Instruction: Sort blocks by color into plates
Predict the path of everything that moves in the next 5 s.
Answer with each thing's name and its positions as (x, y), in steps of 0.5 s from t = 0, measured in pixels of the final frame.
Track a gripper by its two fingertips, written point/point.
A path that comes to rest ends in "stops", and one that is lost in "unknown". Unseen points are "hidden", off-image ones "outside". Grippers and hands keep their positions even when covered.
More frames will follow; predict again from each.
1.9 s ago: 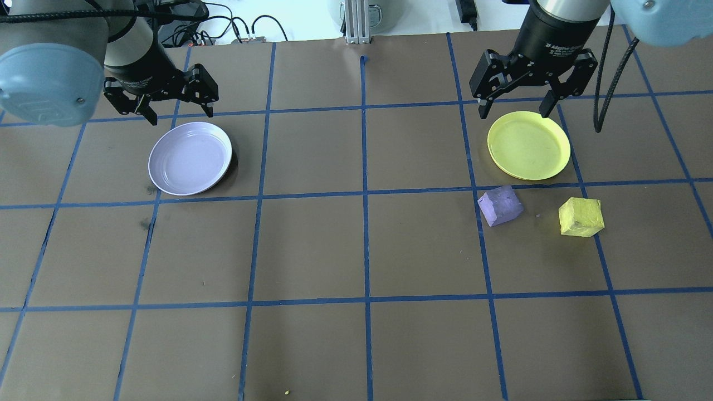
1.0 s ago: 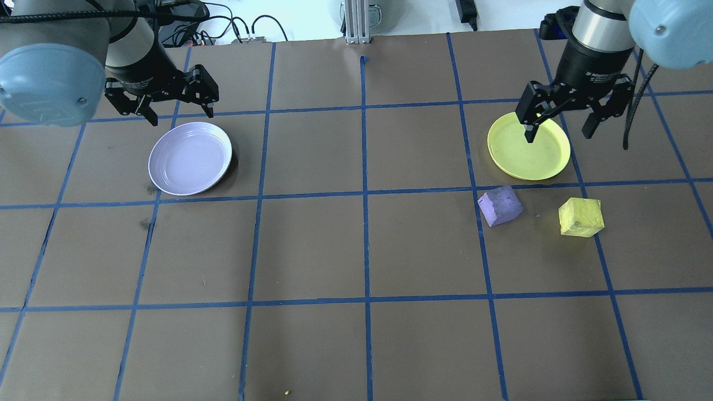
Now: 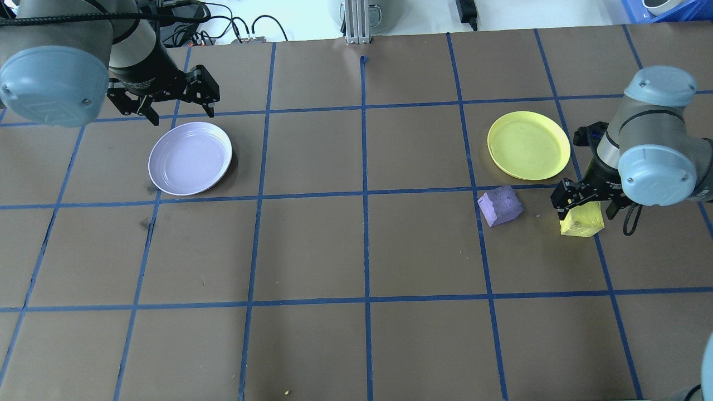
yellow foam block: (582, 217) (581, 215) (585, 152) (547, 133) (534, 155) (534, 155) hidden hidden hidden hidden hidden
purple foam block: (500, 206) (500, 206) (500, 206) (500, 206) (500, 206) (500, 206) (500, 206) (500, 206) (500, 204) (483, 206) (419, 215)
right gripper: (561, 218)/(609, 218) (567, 217)/(602, 215) (574, 152)/(606, 148) (537, 132)/(566, 126) (515, 154)/(555, 147) (491, 174)/(536, 163) (487, 203)/(527, 189) (483, 213)/(522, 198) (487, 208)/(518, 196) (470, 207)/(500, 198) (404, 212)/(434, 211)

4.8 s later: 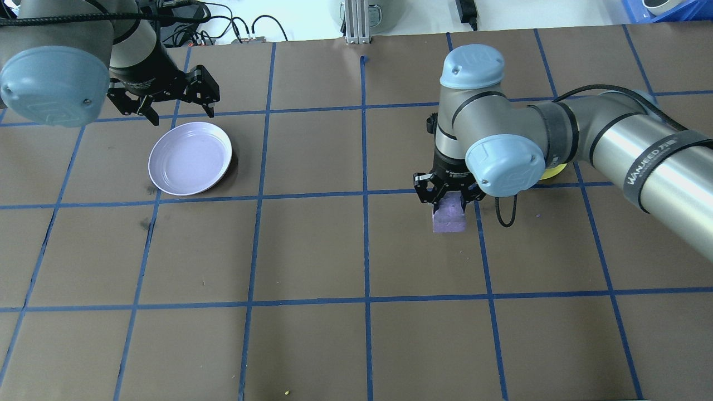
purple foam block: (449, 214) (357, 218) (351, 220) (345, 222) stops
left gripper: (157, 125)/(212, 116) (157, 125)/(212, 116) (160, 124)/(215, 116) (165, 124)/(219, 116) (189, 125)/(241, 117) (232, 136)/(283, 127) (293, 175)/(342, 165) (315, 216)/(362, 207) (321, 231)/(367, 222) (328, 232)/(365, 225) (330, 226)/(359, 221)
right gripper: (435, 211)/(465, 209) (344, 216)/(373, 215) (332, 214)/(370, 211) (329, 206)/(375, 201) (403, 155)/(447, 144) (454, 135)/(503, 121) (492, 134)/(554, 117) (496, 142)/(560, 125) stops

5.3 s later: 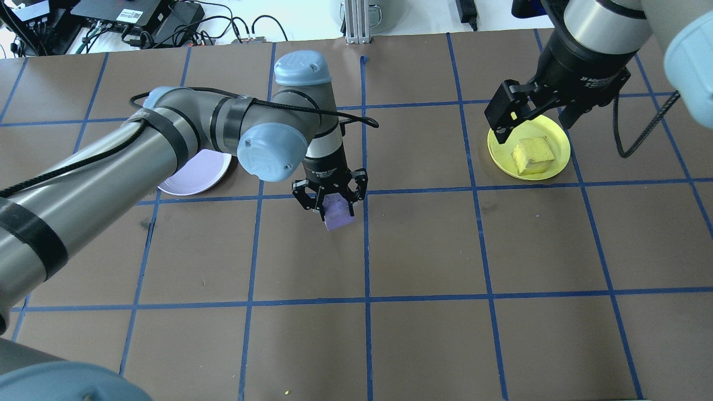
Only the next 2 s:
purple foam block: (338, 211) (236, 148) (175, 136) (179, 139) (173, 155)
left gripper: (323, 219)/(352, 215) (222, 151)/(251, 153) (155, 139)/(183, 144) (160, 140)/(189, 145) (152, 136)/(194, 138)
right gripper: (501, 143)/(565, 128) (503, 145)/(568, 130) (518, 145)/(585, 127) (509, 144)/(575, 128) (504, 143)/(567, 129)

